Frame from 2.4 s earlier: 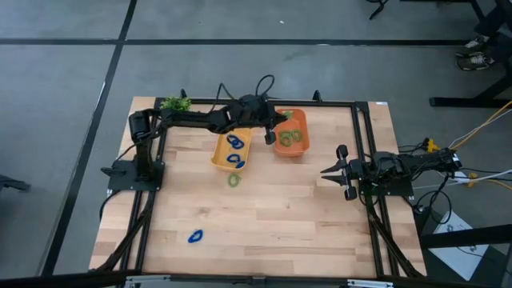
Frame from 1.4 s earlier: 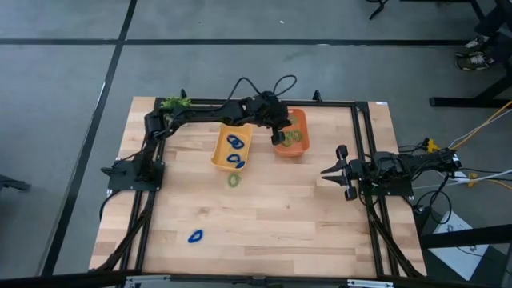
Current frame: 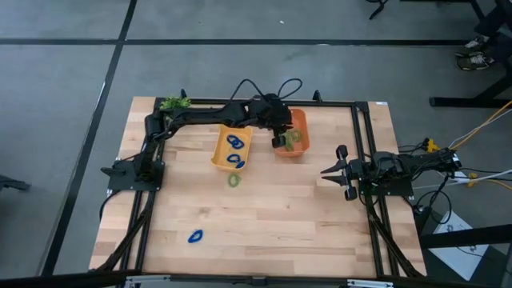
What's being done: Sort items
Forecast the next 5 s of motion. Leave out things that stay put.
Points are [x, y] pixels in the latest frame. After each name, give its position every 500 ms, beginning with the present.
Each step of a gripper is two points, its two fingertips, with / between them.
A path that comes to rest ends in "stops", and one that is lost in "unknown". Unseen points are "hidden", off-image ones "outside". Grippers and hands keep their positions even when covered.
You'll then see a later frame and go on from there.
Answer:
robot's left gripper: [293, 125]/[293, 127] [286, 139]/[286, 140] [279, 172]/[279, 172] [251, 190]/[251, 190] [221, 213]/[221, 213] [199, 235]/[199, 235] [192, 234]/[192, 235] [192, 231]/[192, 235] [192, 230]/[192, 237] [195, 233]/[195, 241] [202, 237]/[201, 244]

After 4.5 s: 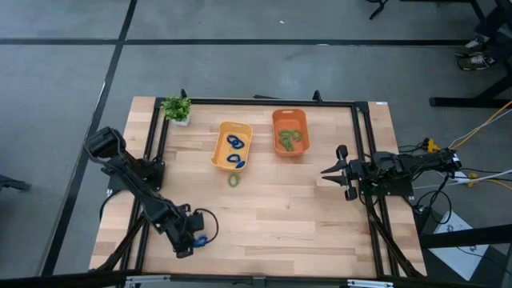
blue ring clip: [200, 241] [201, 241] [201, 240] [202, 236] [204, 229] [207, 222] [208, 213] [210, 200] [217, 181] [221, 158] [221, 138]
robot's left gripper: [195, 233]/[195, 241] [202, 237]/[201, 244] [202, 233]/[201, 241] [202, 233]/[202, 234] [205, 229]/[205, 229] [209, 220]/[209, 220] [207, 209]/[207, 210] [209, 198]/[209, 198] [218, 178]/[218, 178] [221, 154]/[221, 155] [219, 135]/[219, 135]

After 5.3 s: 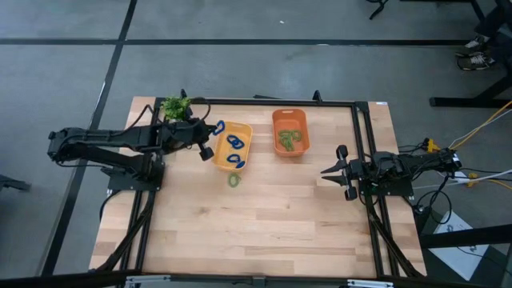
blue ring clip: [218, 128] [224, 125] [233, 133] [236, 138] [236, 142] [231, 138] [232, 140] [232, 142] hidden hidden hidden
robot's left gripper: [216, 126]/[216, 127] [222, 124]/[222, 124] [233, 132]/[233, 132] [234, 136]/[234, 136] [234, 141]/[234, 141] [228, 136]/[228, 136] [230, 140]/[230, 140] [231, 143]/[231, 143] [233, 146]/[233, 146] [233, 143]/[233, 145] [232, 140]/[232, 144]

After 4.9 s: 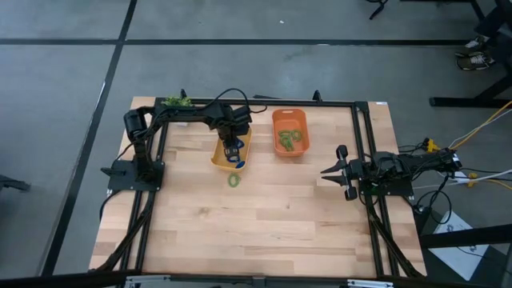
robot's left gripper: [232, 140]/[232, 144] [227, 140]/[228, 144] [234, 136]/[235, 140] [239, 149]/[239, 152] [239, 172]/[238, 176] [233, 197]/[232, 200] [221, 210]/[220, 215] [227, 202]/[226, 212] [232, 191]/[232, 201] [235, 184]/[236, 193] [234, 181]/[236, 190]

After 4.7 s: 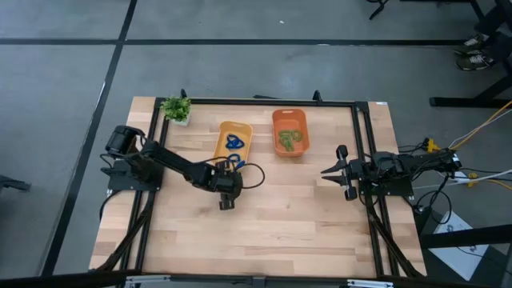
green ring clip: hidden hidden hidden hidden hidden hidden [236, 166] [239, 147] [241, 128] [248, 116] [263, 116]
robot's left gripper: [235, 182]/[236, 191] [235, 182]/[236, 190] [234, 189]/[234, 191] [234, 189]/[234, 190] [234, 190]/[234, 190] [236, 183]/[236, 183] [235, 170]/[235, 171] [238, 148]/[238, 149] [241, 124]/[241, 124] [251, 118]/[251, 119] [268, 119]/[268, 120]

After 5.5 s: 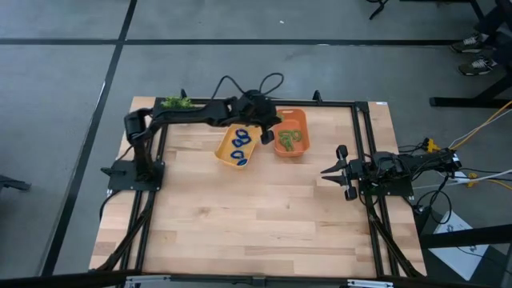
green ring clip: [278, 117] hidden hidden hidden hidden hidden hidden hidden [286, 138] stops
robot's left gripper: [280, 120]/[281, 120] [291, 123]/[291, 123] [291, 134]/[291, 135] [291, 137]/[291, 138] [292, 135]/[292, 137] [294, 132]/[295, 138] [297, 139]/[298, 145] [288, 154]/[288, 160] [256, 148]/[257, 154] [234, 152]/[235, 158] [236, 156]/[236, 163]

